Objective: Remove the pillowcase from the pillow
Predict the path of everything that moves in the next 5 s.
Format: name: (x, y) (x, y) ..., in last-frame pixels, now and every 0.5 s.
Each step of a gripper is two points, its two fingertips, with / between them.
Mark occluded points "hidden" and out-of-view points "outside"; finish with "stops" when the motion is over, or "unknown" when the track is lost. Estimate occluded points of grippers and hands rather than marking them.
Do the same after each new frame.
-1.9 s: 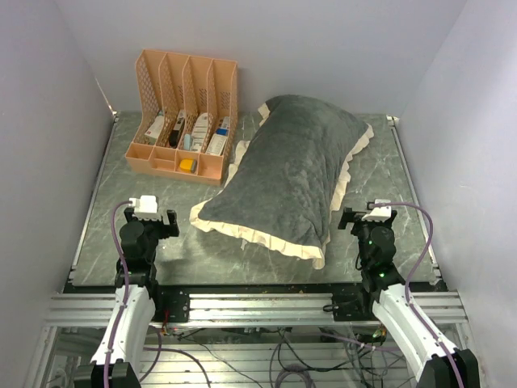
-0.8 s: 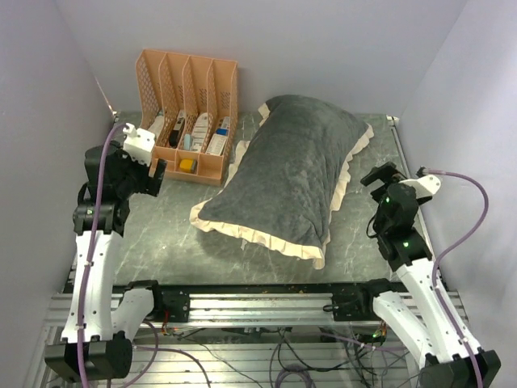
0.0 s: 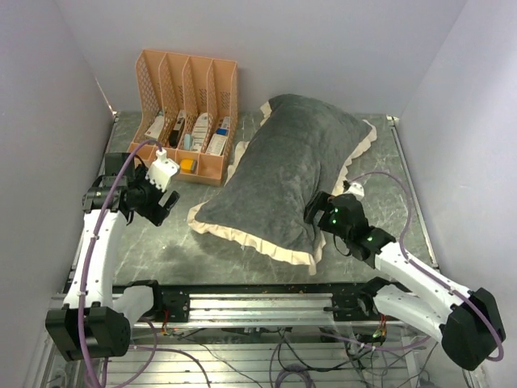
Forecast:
grey and white ruffled pillowcase: (285, 177) (285, 183) (285, 186) (285, 186) (285, 186) (281, 186) (277, 195) (249, 183) (240, 178) (240, 175) (239, 180)
robot's left gripper: (148, 196)/(169, 214) (149, 200)/(169, 220) (151, 208)/(167, 232) (150, 216)/(163, 244) (150, 219)/(163, 247) (153, 218)/(166, 247) (153, 212)/(169, 240) (115, 184)/(145, 202) (130, 190)/(158, 210) (153, 208)/(167, 221) (148, 199)/(148, 199)
robot's right gripper: (303, 211)/(325, 218) (258, 242)/(279, 241) (274, 234)/(300, 237) (297, 231)/(320, 238) (298, 221)/(299, 221) (302, 209)/(302, 209) (294, 169)/(294, 169) (233, 122)/(234, 122) (228, 130)/(251, 133) (341, 135)/(356, 151) (326, 172)/(327, 173)

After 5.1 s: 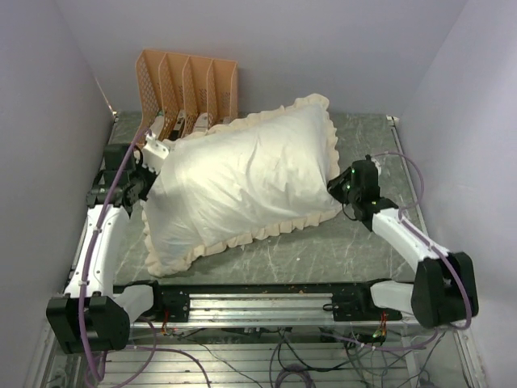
grey and white ruffled pillowcase: (238, 182) (239, 185) (239, 185) (240, 184) (239, 184) (233, 168) (187, 161) (159, 150) (157, 145) (157, 145) (195, 142)
white pillow: hidden hidden hidden hidden (238, 184) (230, 167) (187, 157) (161, 145) (159, 141) (160, 141) (192, 137)
robot's left gripper: (144, 184)/(146, 184) (149, 179)/(173, 192) (160, 189)/(170, 192) (135, 200)/(138, 200) (140, 200)/(140, 200) (141, 120)/(141, 120) (127, 61)/(127, 61) (130, 34)/(130, 34) (139, 51)/(139, 51) (136, 57)/(136, 57) (120, 41)/(120, 41)
robot's right gripper: (325, 184)/(326, 185) (317, 171)/(337, 184) (232, 184)/(259, 181) (177, 190)/(202, 178) (219, 171)/(219, 170) (216, 162)/(217, 162) (213, 154)/(233, 147) (209, 103)/(239, 88) (194, 133)/(209, 111) (205, 122)/(206, 122) (231, 134)/(232, 134)

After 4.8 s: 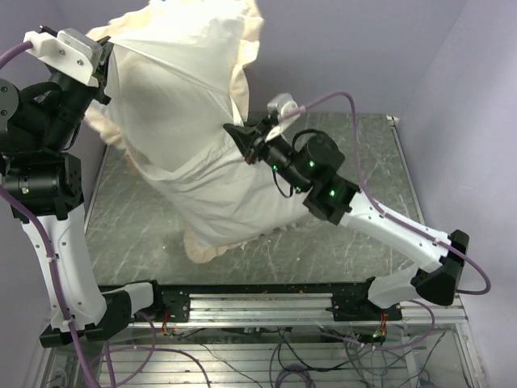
grey and white ruffled pillowcase: (197, 139) (190, 148) (165, 171) (164, 172) (164, 175) (157, 177) (154, 181) (159, 186) (173, 187) (187, 192) (197, 193)
white pillow: (193, 133) (189, 147) (170, 165) (170, 169) (169, 172) (163, 177) (161, 185) (165, 191) (177, 191) (187, 195) (195, 195)
robot's left gripper: (111, 38)/(111, 38) (138, 68)/(138, 68) (141, 84)/(141, 84) (142, 87)/(142, 87) (142, 92)/(142, 92) (120, 95)/(131, 102) (127, 119)/(135, 126) (123, 110)/(123, 110) (130, 106)/(130, 106) (147, 118)/(147, 118) (168, 138)/(168, 138)
robot's right gripper: (226, 123)/(227, 122) (228, 151)/(249, 138) (206, 145)/(238, 116) (181, 124)/(202, 96) (166, 145)/(173, 122) (176, 133)/(176, 132) (159, 168)/(160, 167) (176, 185)/(177, 184) (210, 210)/(211, 209) (205, 238)/(205, 237) (196, 250)/(214, 219)

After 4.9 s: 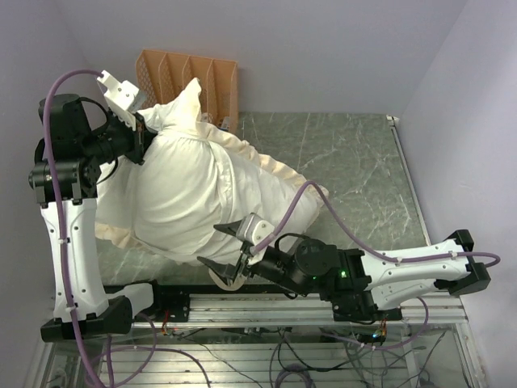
grey and white ruffled pillowcase: (196, 192) (198, 195) (197, 196) (192, 207) (179, 234) (177, 228) (190, 199) (190, 191) stops
white pillow: (195, 195) (197, 197) (196, 198) (189, 210) (176, 239) (180, 227) (197, 191) (199, 181) (194, 180) (195, 180) (199, 178)
robot's left gripper: (166, 137)/(166, 137) (175, 146)/(175, 146) (175, 146)/(175, 146) (178, 145)/(178, 145) (174, 134)/(175, 135) (164, 130)/(165, 130) (98, 96)/(143, 116) (134, 135)/(166, 167) (141, 152)/(172, 184) (142, 154)/(156, 166) (117, 139)/(121, 140)
robot's right gripper: (198, 255)/(213, 226) (182, 190)/(210, 160) (164, 183)/(190, 155) (178, 176)/(180, 175) (149, 224)/(150, 222) (169, 253)/(170, 251) (228, 138)/(230, 137) (212, 137)/(214, 136) (201, 136)/(203, 135) (202, 140)/(205, 139) (210, 145)/(212, 144)

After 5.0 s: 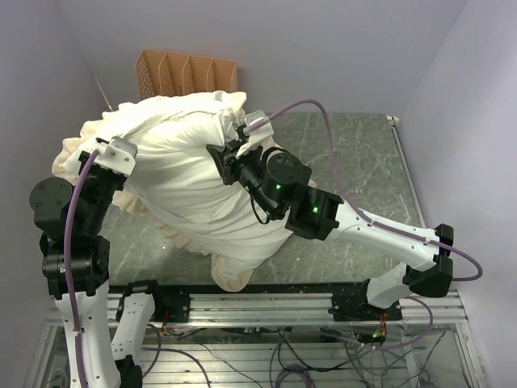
grey and white ruffled pillowcase: (187, 189) (209, 205) (232, 221) (237, 223) (235, 223) (230, 211) (204, 200) (189, 199) (190, 201) (190, 204) (190, 206)
white pillow: (200, 178) (217, 181) (243, 178) (242, 174) (233, 170) (228, 159) (209, 150) (198, 154) (199, 157) (200, 163) (201, 166)
robot's left gripper: (115, 138)/(118, 139) (107, 130)/(107, 130) (147, 148)/(155, 152) (152, 153)/(181, 181) (150, 140)/(180, 166) (167, 121)/(167, 121) (142, 65)/(143, 65) (152, 105)/(153, 105) (160, 112)/(161, 113) (172, 133)/(172, 134) (170, 136)/(171, 137)
robot's right gripper: (211, 145)/(213, 144) (256, 155)/(258, 154) (303, 141)/(305, 140) (304, 132)/(306, 132) (274, 132)/(276, 131) (258, 118)/(260, 117) (247, 104)/(249, 102) (250, 124)/(278, 109) (231, 88)/(266, 54) (188, 149)/(209, 110) (186, 142)/(188, 138)

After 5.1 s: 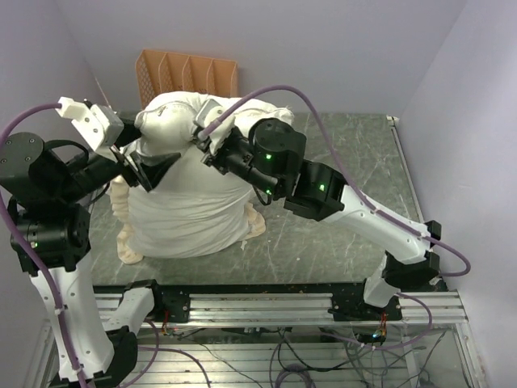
white pillow: (201, 167) (216, 171) (217, 172) (224, 171) (234, 160) (219, 165) (208, 166) (209, 166) (214, 164) (211, 162) (207, 163)
robot's left gripper: (157, 126)/(181, 154) (137, 153)/(163, 180) (158, 179)/(160, 181) (152, 203)/(152, 203) (139, 195)/(157, 225) (151, 155)/(178, 186) (172, 139)/(190, 165) (185, 165)/(185, 165) (183, 168)/(183, 168) (167, 161)/(167, 161) (166, 166)/(166, 166)
robot's right gripper: (193, 135)/(194, 133) (241, 135)/(243, 133) (244, 136)/(246, 134) (265, 130)/(267, 128) (270, 116)/(272, 115) (223, 135)/(225, 133) (203, 140)/(205, 138) (196, 154)/(220, 128) (333, 147)/(354, 141) (284, 160)/(312, 159) (279, 141)/(294, 140)

